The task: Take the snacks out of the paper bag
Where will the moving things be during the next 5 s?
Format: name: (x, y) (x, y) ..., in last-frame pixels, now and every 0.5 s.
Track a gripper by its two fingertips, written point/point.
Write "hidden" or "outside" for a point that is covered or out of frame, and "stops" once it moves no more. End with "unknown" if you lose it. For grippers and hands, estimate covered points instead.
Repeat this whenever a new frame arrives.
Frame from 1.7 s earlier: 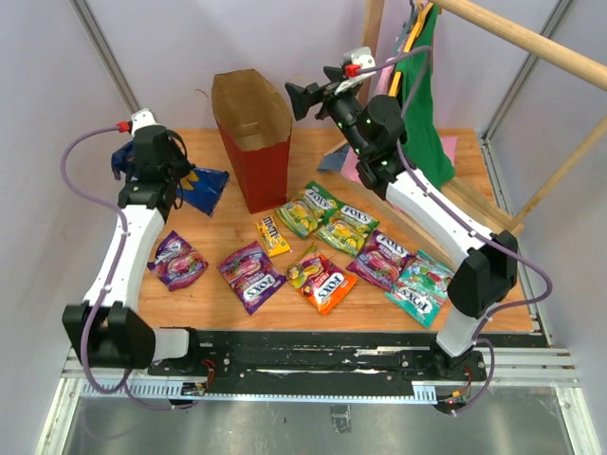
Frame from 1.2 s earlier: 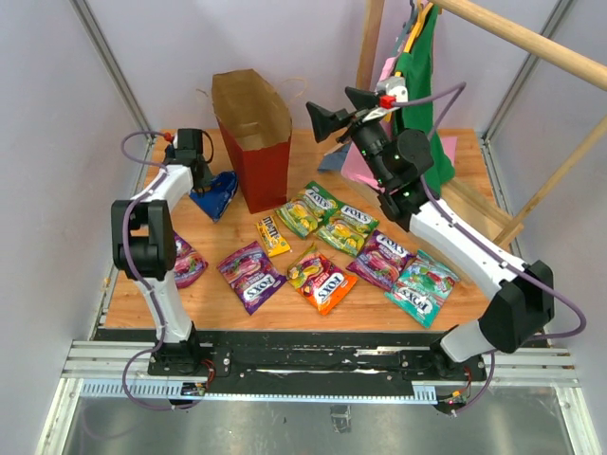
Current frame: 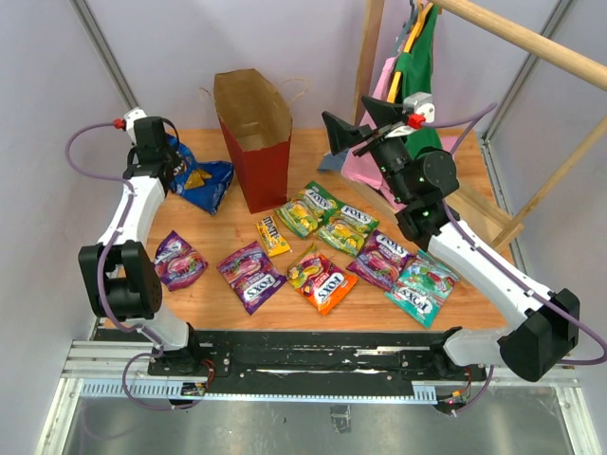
robot's left gripper: (163, 160)/(169, 157) (196, 180)/(196, 180) (189, 177)/(189, 177) (181, 136)/(181, 136) (192, 156)/(192, 156) (162, 114)/(162, 114) (173, 158)/(173, 158) (179, 153)/(179, 153) (181, 111)/(181, 111) (214, 178)/(214, 178) (216, 181)/(216, 181)
robot's right gripper: (324, 111)/(359, 96) (323, 116)/(357, 101) (322, 121)/(356, 105) (319, 123)/(353, 108) (320, 123)/(354, 108) (320, 123)/(354, 108) (320, 125)/(354, 110) (323, 127)/(357, 112) (325, 127)/(359, 112) (326, 134)/(360, 119) (332, 134)/(366, 120)

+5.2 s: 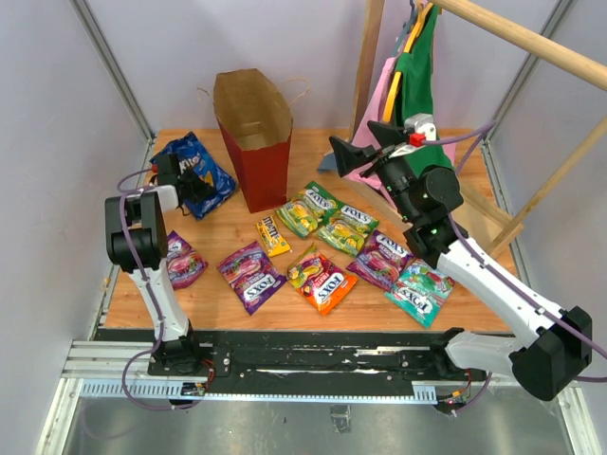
blue Doritos chip bag: (193, 174) (200, 182) (206, 187) (207, 188) (206, 188) (196, 190) (172, 199) (166, 203) (170, 202) (172, 195) (173, 196)
robot's left gripper: (215, 190)/(215, 190) (215, 209)/(215, 209) (204, 208)/(204, 208) (179, 185)/(201, 167) (188, 196)/(212, 184) (186, 205)/(208, 195) (155, 213)/(180, 199) (145, 203)/(171, 188) (168, 198)/(189, 184) (201, 169)/(221, 157) (190, 168)/(204, 158)
robot's right gripper: (332, 135)/(366, 121) (330, 145)/(362, 132) (325, 153)/(356, 142) (325, 154)/(355, 144) (325, 154)/(355, 144) (325, 154)/(355, 144) (327, 152)/(357, 143) (324, 155)/(354, 146) (334, 153)/(365, 145) (343, 154)/(372, 148) (344, 154)/(373, 148)

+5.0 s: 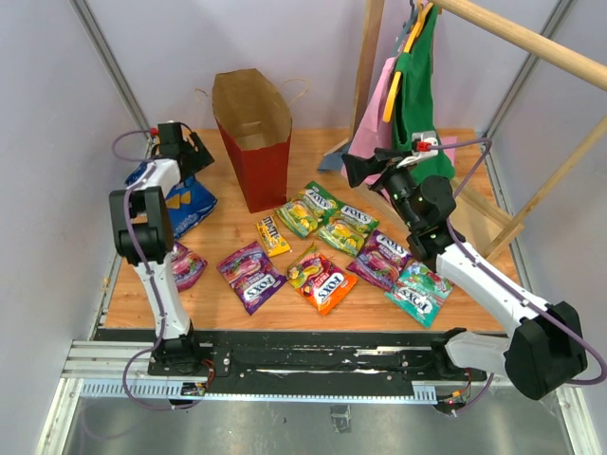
robot's left gripper: (192, 172)/(210, 160) (164, 173)/(164, 173) (183, 166)/(183, 166) (188, 164)/(188, 164) (162, 163)/(174, 154) (162, 171)/(171, 165) (170, 169)/(176, 166) (179, 163)/(182, 162) (177, 169)/(187, 163) (179, 164)/(190, 158) (181, 167)/(186, 165)

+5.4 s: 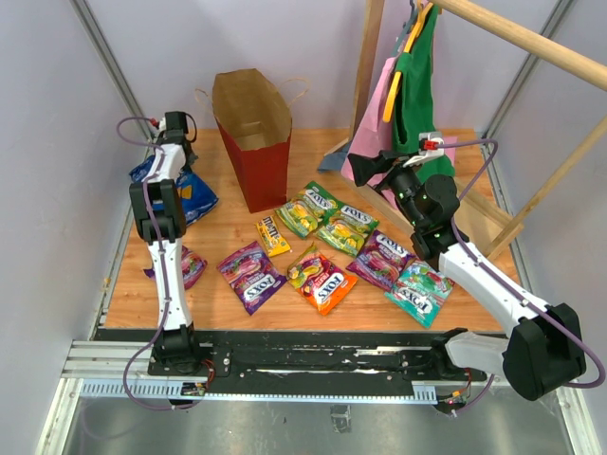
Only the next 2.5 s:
blue Doritos chip bag: (175, 189) (188, 180) stops
robot's left gripper: (184, 166)/(184, 166) (213, 159)/(213, 159) (204, 162)/(214, 159) (183, 153)/(209, 143) (183, 149)/(210, 140) (189, 162)/(216, 157)
robot's right gripper: (351, 153)/(378, 150) (351, 153)/(379, 150) (354, 153)/(381, 150) (350, 156)/(378, 155) (347, 161)/(377, 162) (334, 173)/(369, 170)

